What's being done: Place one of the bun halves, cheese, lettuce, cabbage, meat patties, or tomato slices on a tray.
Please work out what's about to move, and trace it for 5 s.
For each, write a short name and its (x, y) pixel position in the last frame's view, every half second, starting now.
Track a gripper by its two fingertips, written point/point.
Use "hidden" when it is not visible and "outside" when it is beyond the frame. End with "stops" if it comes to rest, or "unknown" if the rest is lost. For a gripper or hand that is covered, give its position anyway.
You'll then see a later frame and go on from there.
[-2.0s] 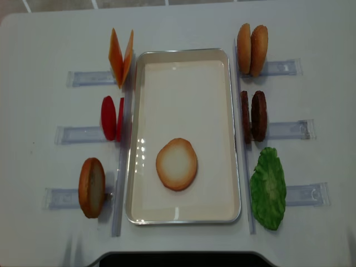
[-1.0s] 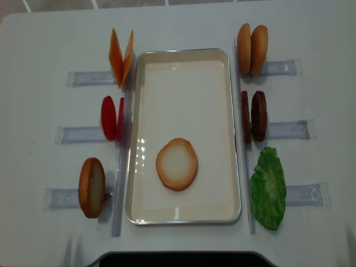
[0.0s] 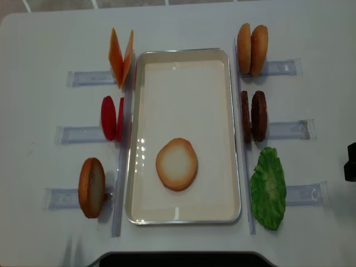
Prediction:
green lettuce leaf: (271, 188) (271, 188) (271, 188) (271, 188) (271, 188) (271, 188) (271, 188) (271, 188) (271, 188) (272, 189) (262, 180)
black robot gripper: (347, 178)/(349, 148) (331, 173)/(336, 142) (294, 189)/(295, 162) (281, 187)/(278, 163) (272, 181)/(265, 159) (268, 180)/(259, 159) (267, 181)/(258, 161) (268, 182)/(257, 163) (267, 178)/(257, 164) (265, 169)/(257, 164) (260, 165)/(256, 160)

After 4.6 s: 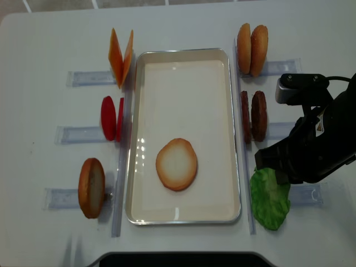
green lettuce leaf: (273, 189) (260, 178) (247, 168) (208, 155) (173, 167) (165, 163) (162, 157) (161, 153) (163, 157) (165, 160) (167, 161)
black robot gripper: (264, 167)/(258, 164) (259, 165)/(255, 159) (254, 162)/(253, 154) (217, 153)/(215, 145) (180, 163)/(178, 154) (172, 159)/(170, 151) (169, 153)/(167, 146) (168, 150)/(166, 143) (169, 153)/(168, 146) (171, 157)/(169, 149) (174, 158)/(172, 150)

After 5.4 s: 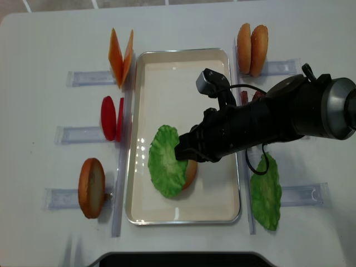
green lettuce leaf: (168, 161) (171, 160) (174, 163) stops
black robot gripper: (177, 158)/(175, 150) (184, 157)/(182, 149) (197, 165)/(177, 160) (202, 152)/(177, 142) (240, 130)/(214, 116) (314, 137)/(291, 128) outside outside outside outside outside

